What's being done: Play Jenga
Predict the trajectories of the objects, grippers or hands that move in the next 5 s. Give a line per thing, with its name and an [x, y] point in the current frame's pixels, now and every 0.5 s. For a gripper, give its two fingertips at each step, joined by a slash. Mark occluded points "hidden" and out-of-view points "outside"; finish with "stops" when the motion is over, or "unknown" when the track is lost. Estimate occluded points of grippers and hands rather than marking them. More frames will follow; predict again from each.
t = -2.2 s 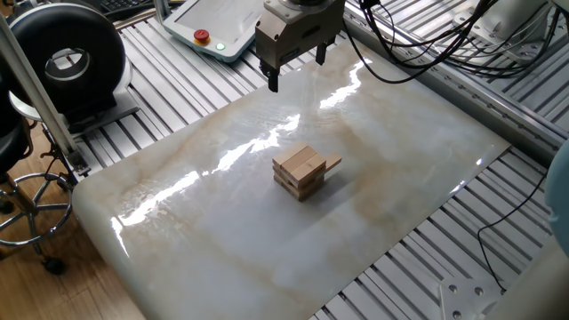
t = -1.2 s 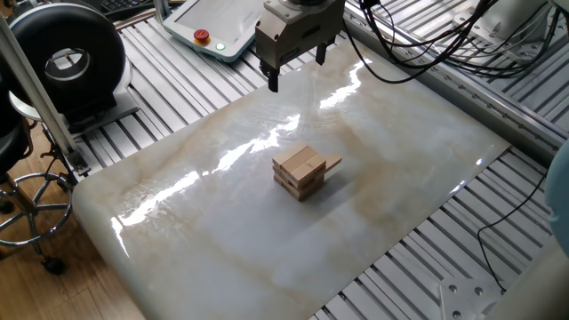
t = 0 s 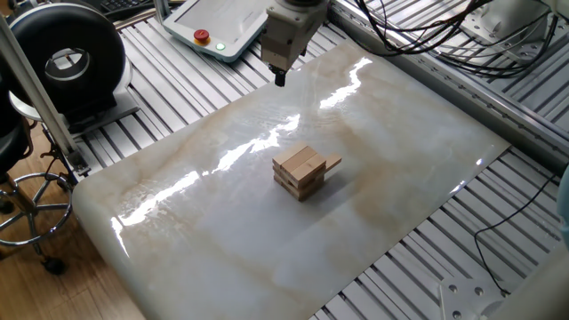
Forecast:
gripper: [289, 68]/[291, 65] [289, 68]/[290, 65] [298, 65]/[298, 62] [292, 67]/[291, 64] [292, 73]/[291, 70] [298, 75]/[297, 72] [311, 68]/[311, 65] [317, 61]/[317, 59] [320, 58]/[319, 56] [323, 60]/[323, 57] [319, 70]/[318, 68]

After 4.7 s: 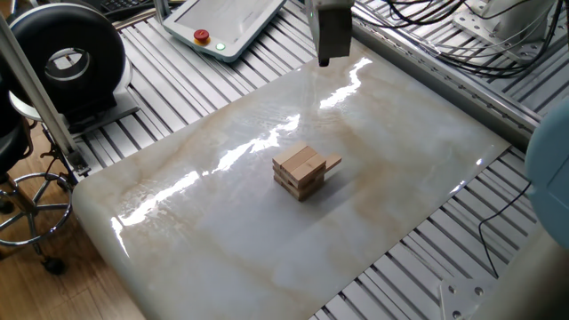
gripper: [322, 62]/[322, 59] [319, 76]/[318, 73] [312, 89]/[311, 87] [306, 93]/[304, 90] [307, 102]/[298, 85] [311, 105]/[302, 88] [314, 112]/[305, 95] [325, 125]/[314, 110] [323, 127]/[318, 120] [331, 133]/[311, 113] [330, 127]/[316, 114]

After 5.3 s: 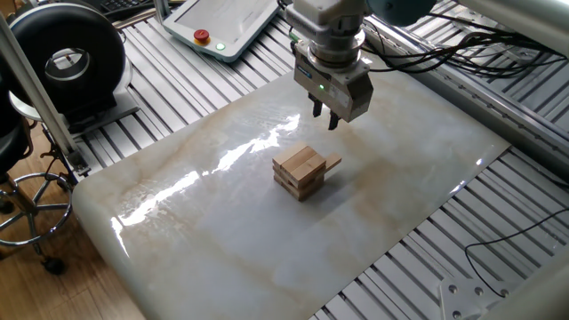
gripper: [326, 123]/[319, 117] [326, 125]/[313, 114] [326, 126]/[311, 113] [329, 129]/[308, 109] [331, 126]/[310, 107] [333, 126]/[311, 108] [330, 129]/[308, 110] [329, 130]/[307, 111] [336, 137]/[314, 118] [341, 140]/[319, 120] [341, 154]/[320, 134]

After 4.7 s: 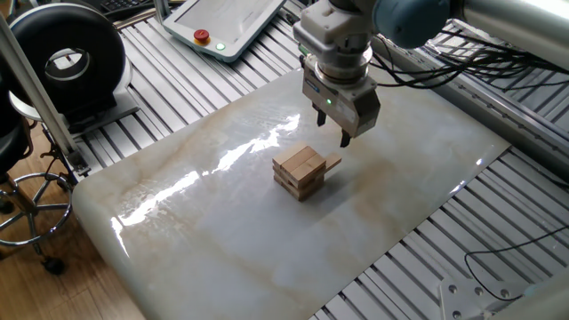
gripper: [341, 143]/[319, 123] [341, 156]/[320, 136] [341, 162]/[319, 141] [337, 166]/[316, 145] [337, 166]/[317, 145] [339, 164]/[318, 143] [337, 165]/[316, 145] [337, 168]/[315, 148] [338, 170]/[317, 149] [338, 171]/[317, 151] [343, 174]/[321, 156]

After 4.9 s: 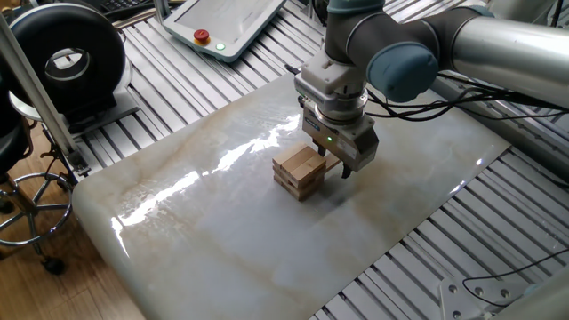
wooden Jenga block: [325, 166] [325, 166] [325, 166] [325, 167] [325, 167] [325, 167] [326, 168] [328, 169] [329, 171] [331, 174] [332, 176]
gripper: [343, 174]/[320, 156] [342, 173]/[323, 157] [339, 171]/[324, 159] [334, 168]/[327, 162] [332, 166]/[329, 164] [332, 166]/[330, 164] [333, 166]/[331, 164] [336, 168]/[334, 166] [338, 170]/[336, 167] [340, 172]/[338, 170] [342, 173]/[340, 171]

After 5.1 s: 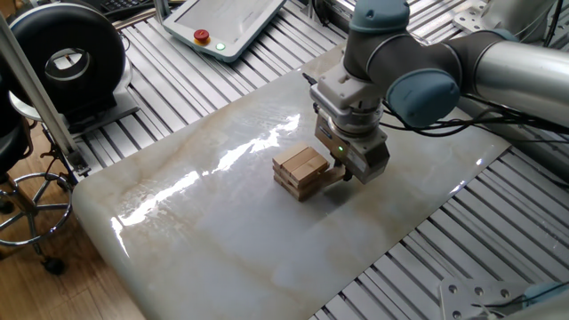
wooden Jenga block: [333, 176] [334, 177] [337, 175] [341, 172] [345, 169] [350, 164] [354, 161] [351, 145] [341, 129] [331, 119] [320, 117]
gripper: [342, 173]/[340, 171] [343, 173]/[341, 171] [345, 173]/[343, 170] [349, 169]/[347, 167] [353, 166]/[351, 163] [356, 163]/[354, 161] [361, 158]/[358, 156] [359, 148]/[356, 146] [352, 129]/[349, 127] [338, 116]/[336, 114] [324, 114]/[322, 112]

